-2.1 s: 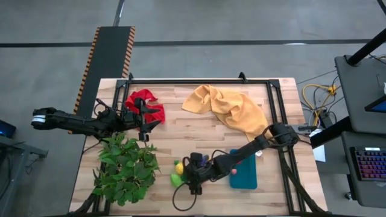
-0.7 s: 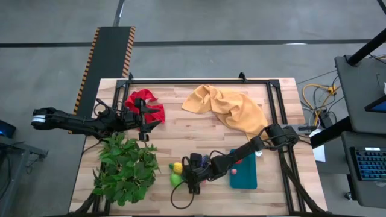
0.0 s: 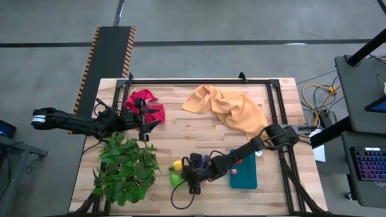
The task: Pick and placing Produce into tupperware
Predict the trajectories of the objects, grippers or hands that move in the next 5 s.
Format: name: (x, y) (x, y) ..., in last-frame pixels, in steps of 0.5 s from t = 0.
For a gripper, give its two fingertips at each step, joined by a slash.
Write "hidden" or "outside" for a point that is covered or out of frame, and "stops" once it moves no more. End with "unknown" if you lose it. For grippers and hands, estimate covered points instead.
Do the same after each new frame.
robot's right gripper: (185, 179)/(185, 171) (190, 175)/(191, 167) (208, 157)/(210, 149) (229, 157)/(233, 150) (240, 162)/(244, 156) (243, 162)/(248, 156) (244, 162)/(248, 156) (243, 164)/(249, 155) (223, 171)/(225, 159) (228, 211)/(219, 200) (231, 161)/(228, 153)

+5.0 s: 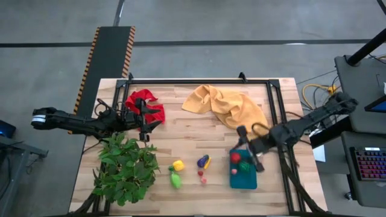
robot's left gripper: (161, 110)/(162, 119) (161, 110)/(162, 120) (162, 111)/(164, 121) (164, 111)/(165, 120) (164, 111)/(166, 120) (166, 112)/(168, 121) (169, 116)/(170, 125) (181, 113)/(183, 126) (187, 122)/(184, 137) (179, 132)/(178, 145) (180, 142)/(178, 155)
robot's right gripper: (231, 161)/(228, 153) (227, 127)/(227, 126) (242, 134)/(242, 134) (242, 140)/(242, 140) (250, 124)/(250, 124) (248, 127)/(248, 127) (248, 127)/(248, 123) (249, 127)/(249, 122) (249, 127)/(249, 122) stops

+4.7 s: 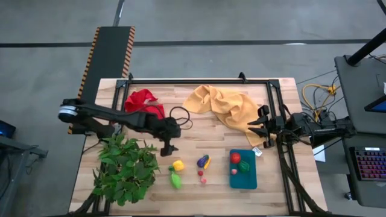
yellow toy pineapple: (177, 166) (177, 166) (177, 166) (177, 166) (177, 166) (177, 165) (176, 164) (176, 164) (176, 163) (178, 160) (189, 154)
robot's left gripper: (179, 136)/(178, 149) (180, 145)/(178, 158) (176, 149)/(177, 161) (175, 152)/(178, 163) (177, 155)/(181, 167) (177, 157)/(180, 169) (176, 159)/(180, 170) (176, 158)/(180, 170) (177, 160)/(179, 167) (179, 160)/(180, 167) (192, 152)/(193, 159)

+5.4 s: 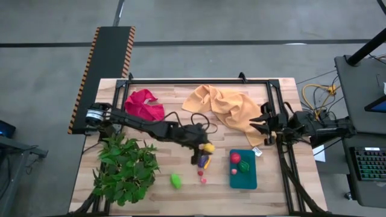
yellow toy pineapple: (207, 147) (220, 149) (233, 155) (239, 159) (238, 161) (242, 173) (245, 177) stops
robot's left gripper: (212, 145)/(212, 153) (227, 147)/(226, 155) (243, 154)/(240, 162) (246, 158)/(244, 166) (245, 159)/(243, 167) (245, 159)/(242, 170) (232, 154)/(229, 166) (223, 149)/(222, 161) (213, 124)/(212, 138) (166, 104)/(169, 118) (150, 105)/(154, 117)

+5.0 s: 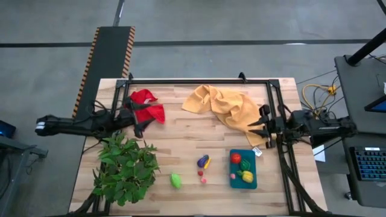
purple toy grapes: (203, 161) (203, 161) (203, 161) (203, 161) (203, 161) (202, 161) (201, 160) (201, 159) (205, 152) (222, 145) (237, 145)
robot's right gripper: (248, 130)/(247, 126) (232, 137)/(230, 124) (209, 151)/(205, 141) (206, 163)/(201, 155) (203, 165)/(199, 157) (204, 165)/(199, 158) (202, 163)/(198, 157) (201, 161)/(199, 157) (203, 155)/(201, 150) (221, 147)/(220, 143) (239, 148)/(238, 144)

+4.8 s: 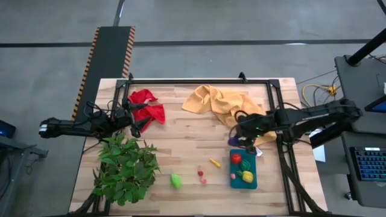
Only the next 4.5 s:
purple toy grapes: (234, 142) (242, 149) (243, 152) (244, 155) stops
robot's right gripper: (233, 145)/(232, 141) (241, 153)/(240, 149) (243, 156)/(243, 153) (245, 158)/(245, 152) (236, 160)/(235, 153) (225, 161)/(225, 154) (215, 162)/(216, 155) (214, 164)/(216, 157) (216, 164)/(217, 158) (217, 162)/(217, 161)

